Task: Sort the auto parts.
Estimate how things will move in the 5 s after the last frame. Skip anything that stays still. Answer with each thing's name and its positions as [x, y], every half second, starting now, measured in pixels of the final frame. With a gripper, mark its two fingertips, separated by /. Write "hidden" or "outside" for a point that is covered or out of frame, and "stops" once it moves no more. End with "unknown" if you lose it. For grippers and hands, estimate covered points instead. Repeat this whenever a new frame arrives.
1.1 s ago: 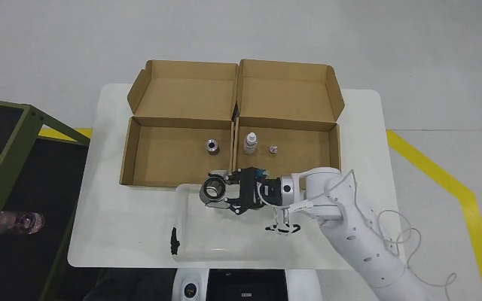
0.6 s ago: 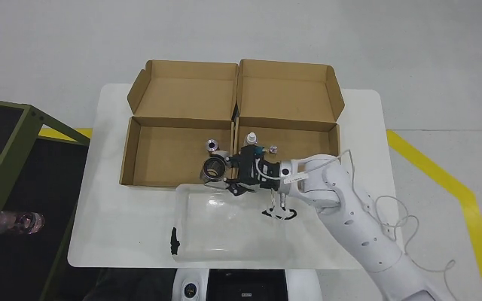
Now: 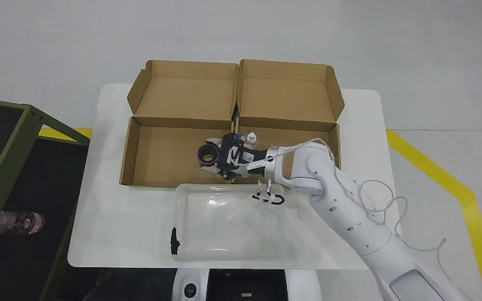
robot's right gripper: [201, 167]/[207, 145] [197, 173]/[202, 152] [200, 171]/[205, 151] [204, 172]/[207, 152] [206, 173]/[209, 150] [201, 171]/[205, 147] [201, 168]/[206, 140] [229, 174]/[239, 138] [280, 174]/[302, 138] [318, 183]/[348, 154] [335, 201]/[379, 168]

